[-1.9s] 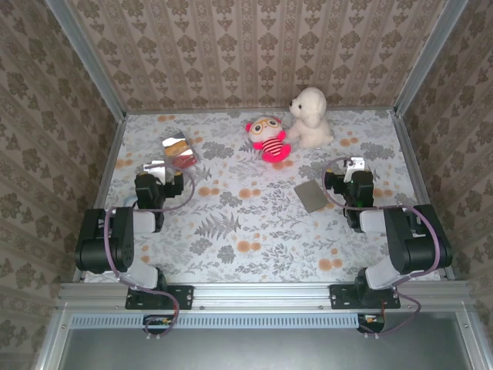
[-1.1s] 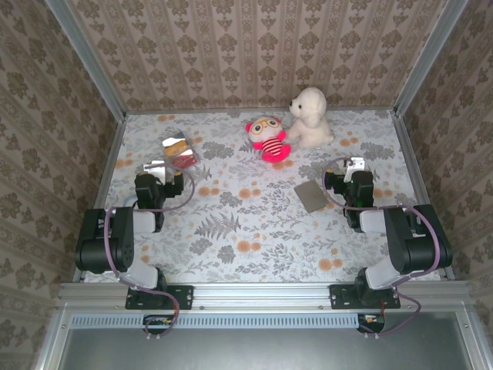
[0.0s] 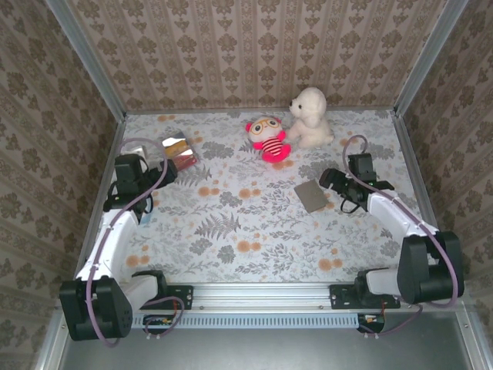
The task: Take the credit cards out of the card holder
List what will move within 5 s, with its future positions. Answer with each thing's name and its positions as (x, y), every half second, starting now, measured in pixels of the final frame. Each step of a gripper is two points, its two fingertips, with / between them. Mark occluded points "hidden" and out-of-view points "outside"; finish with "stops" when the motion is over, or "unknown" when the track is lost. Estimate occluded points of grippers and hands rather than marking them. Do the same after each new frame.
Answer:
grey card holder: (311, 196) (310, 196) (285, 198) (263, 203) stops
robot's left gripper: (143, 174)/(168, 165) (149, 177)/(174, 168) (176, 177)/(199, 170) (218, 202)/(236, 194) (240, 208)/(249, 201) (249, 210)/(254, 205) (251, 209)/(256, 204) (251, 209)/(257, 205) (253, 205)/(254, 204) stops
robot's right gripper: (325, 179)/(347, 190) (310, 189)/(325, 195) (284, 195)/(298, 199) (263, 199)/(276, 203) (267, 202)/(279, 206) (267, 205)/(277, 208) (266, 204)/(275, 207) (265, 203)/(273, 207) (271, 194)/(284, 197) (261, 197)/(273, 198) (261, 201)/(270, 201)

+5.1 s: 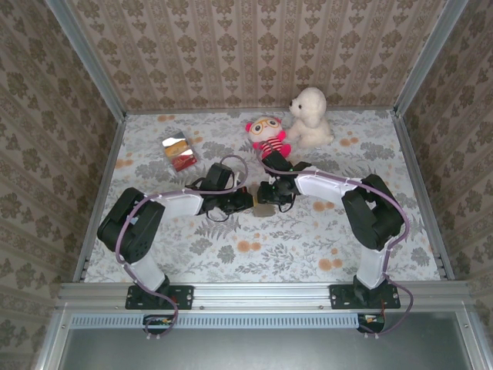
grey card holder: (263, 200) (263, 201) (261, 202) (259, 202) (256, 200) (249, 202) (259, 197) (264, 197) stops
robot's left gripper: (254, 205)/(254, 205) (252, 205)/(252, 205) (252, 206)/(252, 206) (238, 210)/(250, 205) (205, 196)/(228, 187) (196, 207)/(218, 197) (216, 203)/(233, 195) (246, 192)/(258, 187) (244, 200)/(256, 194) (248, 200)/(258, 195) (250, 199)/(261, 195)
robot's right gripper: (262, 201)/(270, 201) (270, 199)/(276, 200) (275, 200)/(280, 200) (273, 199)/(274, 199) (256, 189)/(256, 189) (253, 192)/(254, 192) (285, 191)/(285, 191) (290, 193)/(291, 193) stops

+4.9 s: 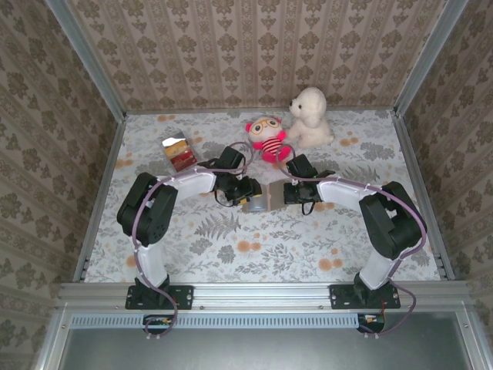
robot's left gripper: (249, 200)/(259, 195) (256, 197)/(266, 193) (266, 194)/(275, 190) (273, 193)/(280, 190) (270, 184)/(276, 181) (274, 191)/(279, 189) (273, 190)/(276, 189) (260, 178)/(268, 172) (242, 192)/(254, 186) (247, 199)/(257, 194) (247, 195)/(254, 192)
robot's right gripper: (290, 196)/(291, 196) (290, 197)/(291, 197) (290, 197)/(291, 197) (295, 196)/(298, 196) (294, 186)/(303, 187) (293, 186)/(297, 187) (280, 198)/(281, 198) (280, 199)/(281, 200) (281, 197)/(285, 199) (282, 201)/(287, 203) (282, 201)/(287, 203)

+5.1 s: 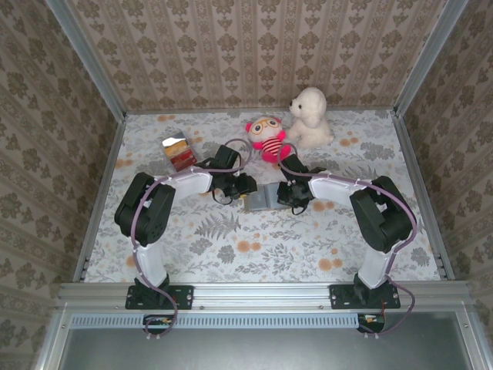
robot's left gripper: (249, 193)/(255, 191) (248, 193)/(257, 189) (249, 195)/(256, 192) (253, 192)/(260, 190) (254, 193)/(261, 190) (251, 194)/(264, 191) (250, 194)/(264, 192) (259, 190)/(268, 190) (261, 191)/(268, 191) (259, 196)/(266, 195) (258, 198)/(267, 197)

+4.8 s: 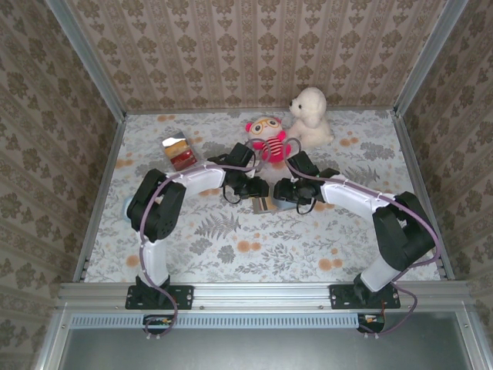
grey card holder: (274, 198) (274, 201) (273, 203) (275, 200) (273, 197) (267, 201) (260, 205) stops
gold card with black stripe: (267, 199) (265, 200) (263, 200) (267, 199) (268, 198) (261, 202) (254, 205) stops
robot's left gripper: (258, 197)/(266, 196) (257, 197)/(268, 196) (258, 196)/(270, 195) (258, 197)/(269, 196) (255, 196)/(266, 195) (236, 191)/(250, 188) (226, 198)/(240, 193) (233, 198)/(238, 195) (241, 203)/(243, 202) stops
robot's right gripper: (278, 194)/(290, 197) (273, 205)/(291, 205) (266, 206)/(286, 205) (280, 201)/(296, 201) (298, 194)/(313, 196) (271, 194)/(279, 195) (259, 199)/(265, 200) (258, 202)/(263, 204) stops

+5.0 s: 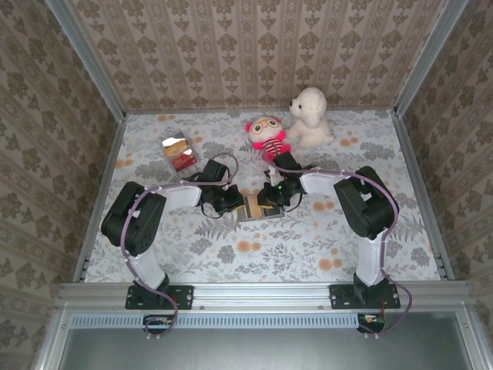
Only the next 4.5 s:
gold card with black stripe: (253, 207) (253, 207) (253, 208) (253, 208) (253, 207) (254, 207) (257, 207) (259, 207) (260, 207) (263, 206)
robot's right gripper: (257, 205)/(260, 206) (262, 208)/(263, 208) (266, 208)/(266, 209) (263, 206)/(265, 207) (260, 206)/(264, 207) (258, 206)/(262, 207) (261, 205)/(262, 206) (265, 203)/(267, 204) (261, 203)/(265, 205) (268, 204)/(268, 204)

